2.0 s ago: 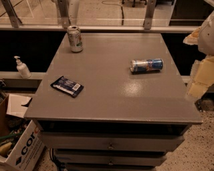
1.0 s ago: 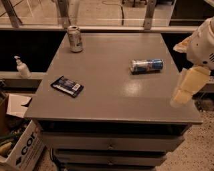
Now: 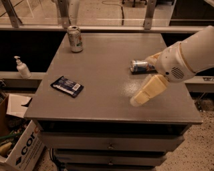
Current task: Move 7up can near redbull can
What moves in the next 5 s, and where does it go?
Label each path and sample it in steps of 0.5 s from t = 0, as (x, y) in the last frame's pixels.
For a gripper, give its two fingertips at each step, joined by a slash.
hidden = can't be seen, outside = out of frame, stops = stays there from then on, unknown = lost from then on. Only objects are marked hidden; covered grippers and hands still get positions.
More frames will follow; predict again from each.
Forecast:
robot gripper: (134, 103)/(146, 59) (123, 100)/(139, 60) (120, 98)/(136, 58) (115, 101)/(132, 61) (117, 107)/(133, 68) (112, 108)/(129, 72) (107, 106)/(125, 73) (97, 98)/(116, 68) (84, 91)/(105, 62) (77, 88)/(100, 60) (70, 86)/(95, 59)

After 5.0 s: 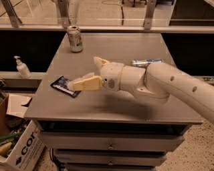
robot gripper: (70, 86)/(95, 59) (60, 78)/(90, 57) (55, 70)/(89, 53) (53, 62)/(91, 49) (52, 56)/(91, 44) (50, 51)/(90, 39) (45, 49)/(86, 37) (50, 52)/(89, 38) (54, 53)/(91, 38) (54, 52)/(90, 36) (51, 49)/(87, 34)

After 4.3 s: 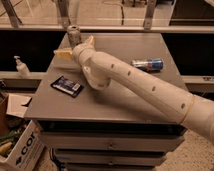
silver 7up can: (75, 39) (75, 39) (75, 39) (74, 39) (73, 38) (72, 37) (70, 38) (69, 40) (71, 44) (75, 49) (82, 52)
robot gripper: (55, 52)/(92, 37) (52, 50)/(88, 35) (49, 47)/(85, 33) (49, 45)/(82, 32) (56, 42)/(81, 32) (62, 40)/(79, 33) (63, 40)/(78, 34) (62, 42)/(77, 36) (64, 46)/(79, 40) (68, 52)/(83, 45) (75, 55)/(90, 46)

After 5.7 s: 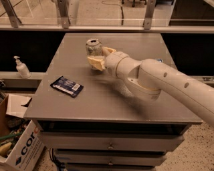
silver 7up can: (95, 54) (105, 58) (113, 61) (122, 64) (133, 66) (143, 66) (153, 66) (156, 65) (156, 65) (156, 66) (155, 67)
robot gripper: (88, 58)/(103, 48) (98, 61)/(113, 52) (107, 64)/(122, 55) (116, 67)/(132, 59) (126, 69)/(143, 62) (136, 69)/(153, 63) (145, 68)/(163, 63) (148, 67)/(166, 61) (149, 67)/(167, 61) (148, 68)/(166, 62) (147, 70)/(165, 63)

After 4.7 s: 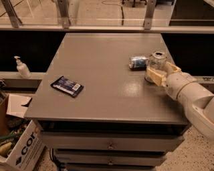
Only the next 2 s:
robot gripper: (148, 69)/(166, 63) (147, 70)/(165, 64) (142, 74)/(167, 63) (140, 81)/(174, 64) (145, 89)/(189, 68)

